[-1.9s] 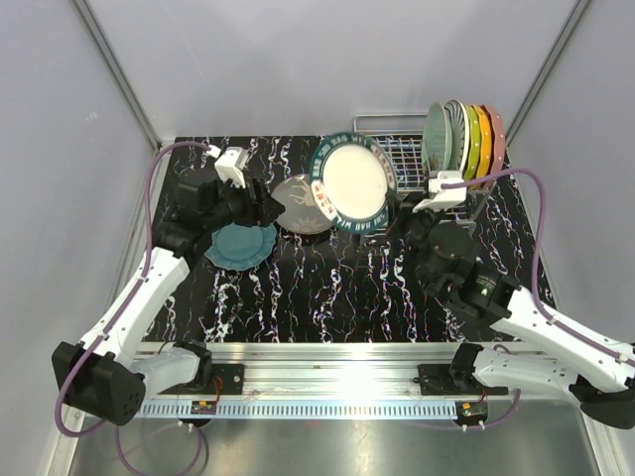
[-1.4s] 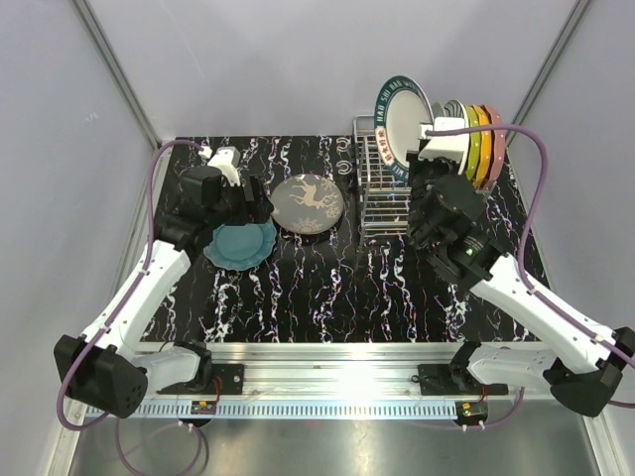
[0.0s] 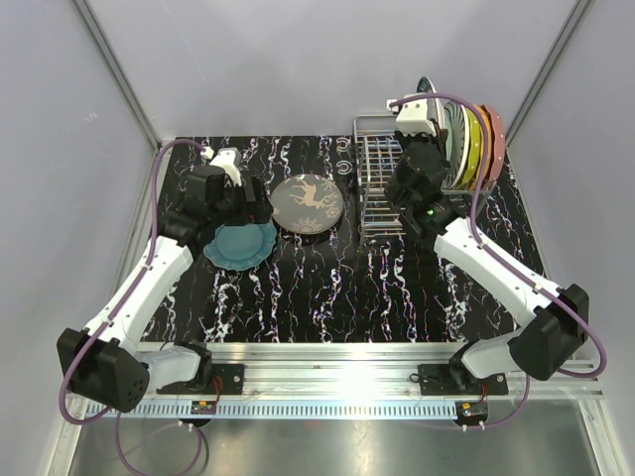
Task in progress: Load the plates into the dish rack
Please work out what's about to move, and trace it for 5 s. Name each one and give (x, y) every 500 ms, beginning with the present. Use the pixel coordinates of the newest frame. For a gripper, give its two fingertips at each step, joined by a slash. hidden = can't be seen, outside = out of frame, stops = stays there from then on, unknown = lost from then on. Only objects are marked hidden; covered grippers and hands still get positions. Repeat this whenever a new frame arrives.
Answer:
white plate with green lettered rim: (433, 124) (426, 140) (425, 142) stops
robot's left gripper: (239, 210)/(272, 208) (239, 210)/(272, 209) (240, 211)/(272, 210) (240, 211)/(272, 210) (240, 213)/(273, 211) (242, 213)/(274, 212) (251, 219)/(283, 221) (256, 239)/(285, 248) (254, 243)/(278, 252) (257, 247)/(268, 253) (257, 247)/(261, 249)
robot's right gripper: (445, 130)/(445, 130) (438, 142)/(438, 142) (432, 144)/(437, 144) (428, 146)/(440, 146) (441, 131)/(460, 132) (451, 133)/(465, 134) (460, 159)/(470, 161) (473, 199)/(482, 201) (468, 208)/(477, 210) stops

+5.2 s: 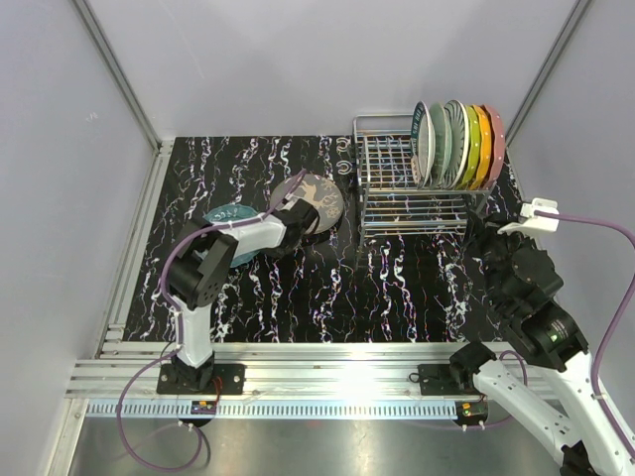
teal scalloped plate: (233, 235) (236, 228) (232, 226) (224, 227) (228, 232) (228, 231) (230, 228) (240, 224) (242, 224) (247, 225) (265, 224)
robot's left gripper: (257, 247)/(260, 249) (250, 231)/(250, 231) (245, 225)/(245, 225) (230, 212)/(230, 212) (224, 215)/(224, 215) (223, 218)/(223, 218) (223, 217)/(223, 217) (232, 217)/(232, 217) (235, 216)/(237, 214) (232, 212)/(244, 202) (213, 205)/(234, 193)
robot's right gripper: (468, 211)/(477, 212) (441, 215)/(454, 214) (400, 224)/(410, 221) (337, 247)/(348, 241) (267, 260)/(290, 244) (233, 262)/(260, 243) (233, 264)/(258, 243) (240, 254)/(263, 236) (258, 237)/(263, 233) (262, 235)/(267, 232) (276, 237)/(281, 234)

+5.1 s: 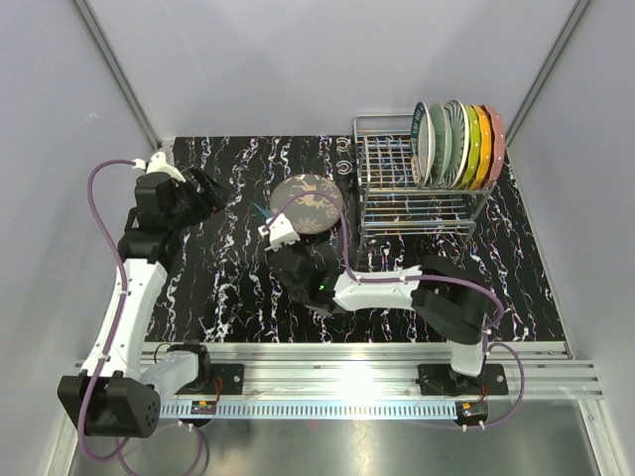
teal scalloped plate: (270, 224) (287, 214) (342, 161) (388, 119) (402, 116) (404, 124) (406, 136) (408, 142) stops
robot's left gripper: (205, 205)/(228, 191) (199, 208)/(227, 192) (199, 209)/(227, 193) (200, 210)/(228, 194) (202, 210)/(230, 194) (204, 210)/(232, 194) (205, 210)/(233, 195) (205, 210)/(233, 195) (206, 210)/(234, 195) (207, 210)/(235, 195) (220, 210)/(248, 198)
robot's right gripper: (286, 240)/(293, 237) (305, 230)/(311, 227) (345, 165)/(353, 164) (398, 136)/(407, 135) (412, 129)/(421, 128) (413, 135)/(421, 134) (411, 146)/(418, 145) (411, 150)/(419, 149) (413, 143)/(426, 142) (419, 132)/(438, 132) (433, 123)/(461, 124)

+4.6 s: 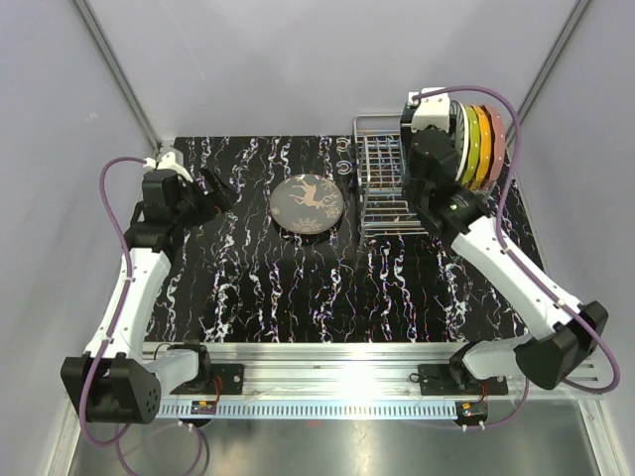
grey reindeer plate: (307, 204) (307, 204) (307, 204) (307, 204) (307, 204) (307, 204) (307, 204) (304, 204) (296, 209) (290, 215) (284, 221)
robot's left gripper: (209, 210)/(236, 195) (231, 212)/(261, 204) (264, 222)/(295, 231) (290, 218)/(315, 237) (307, 217)/(327, 239) (313, 222)/(329, 241) (315, 226)/(326, 237) (316, 227)/(322, 232) (306, 235)/(311, 238) (299, 245)/(303, 247) (292, 252)/(300, 255)
robot's right gripper: (421, 129)/(444, 129) (441, 127)/(470, 130) (457, 198)/(481, 201) (462, 217)/(481, 220) (464, 218)/(482, 221) (463, 218)/(481, 221) stops

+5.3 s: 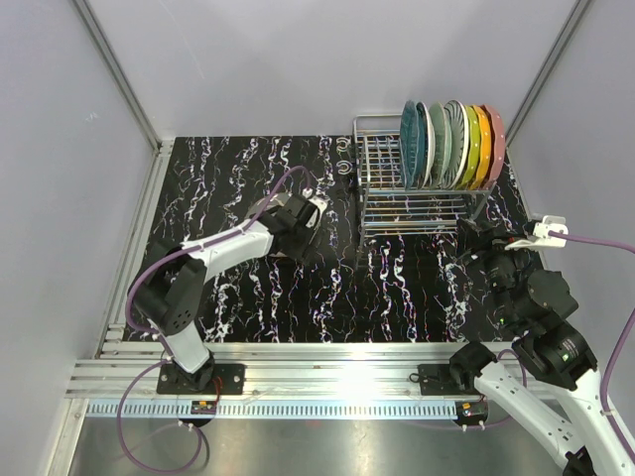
robot's left gripper: (288, 246)/(308, 258) (289, 243)/(312, 260) (299, 244)/(306, 250) (302, 248)/(305, 251) (304, 248)/(304, 248) (288, 229)/(314, 248) (294, 233)/(318, 251) (303, 238)/(311, 244) (306, 243)/(311, 246) (308, 239)/(308, 239) (296, 238)/(304, 242)
robot's right gripper: (457, 218)/(479, 221) (456, 218)/(480, 221) (455, 218)/(480, 221) (456, 218)/(480, 221) (452, 224)/(473, 226) (443, 232)/(464, 233) (439, 232)/(460, 232) (438, 231)/(459, 232) (441, 232)/(462, 232) (442, 233)/(463, 233) (435, 235)/(452, 234)

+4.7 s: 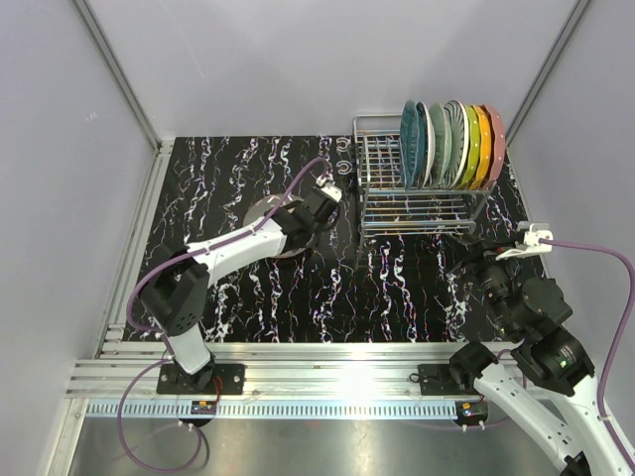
robot's left gripper: (305, 235)/(305, 236) (277, 221)/(286, 223) (236, 205)/(245, 205) (225, 212)/(229, 212) (229, 222)/(233, 222) (234, 228)/(238, 228) (240, 229)/(243, 229) (242, 229)/(245, 229) (244, 231)/(247, 231) stops
robot's right gripper: (441, 233)/(461, 233) (416, 236)/(426, 235) (379, 237)/(389, 234) (333, 229)/(347, 226) (308, 229)/(330, 226) (312, 221)/(335, 221) (307, 220)/(330, 222) (307, 220)/(329, 224) (304, 218)/(323, 221) stops

